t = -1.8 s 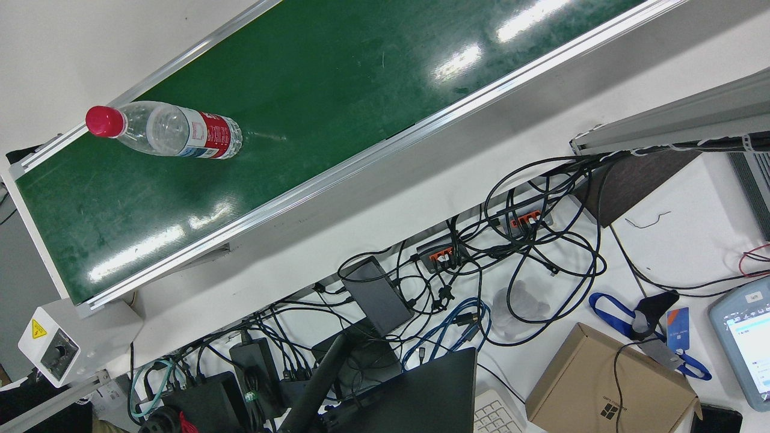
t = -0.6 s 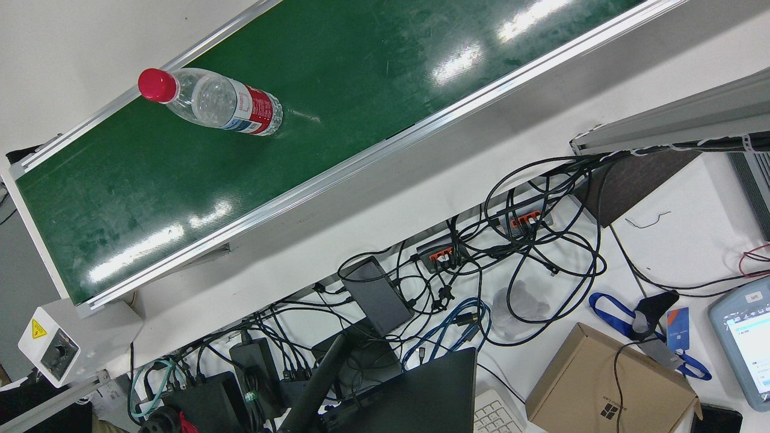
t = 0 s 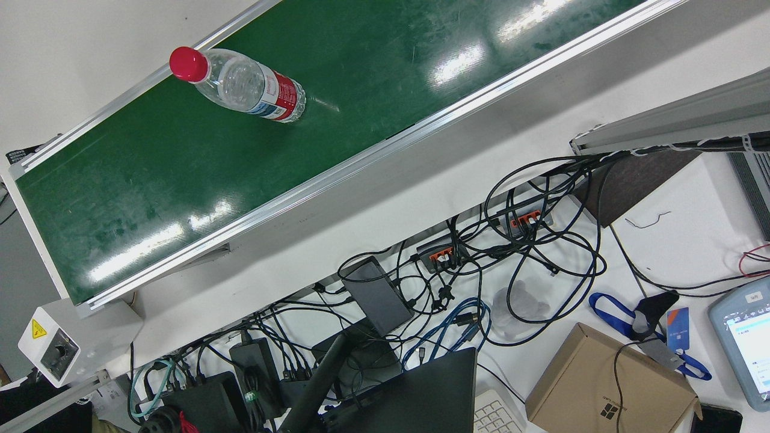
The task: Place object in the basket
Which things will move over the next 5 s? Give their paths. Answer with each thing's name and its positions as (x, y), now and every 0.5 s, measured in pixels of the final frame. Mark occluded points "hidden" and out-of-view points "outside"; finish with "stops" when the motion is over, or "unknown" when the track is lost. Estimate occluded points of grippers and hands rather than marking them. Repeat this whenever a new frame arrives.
clear plastic bottle with red cap: (241, 84) (265, 69) (290, 55) (315, 40) (340, 26) (365, 12) (391, 3) (418, 2) (444, 0) hidden hidden

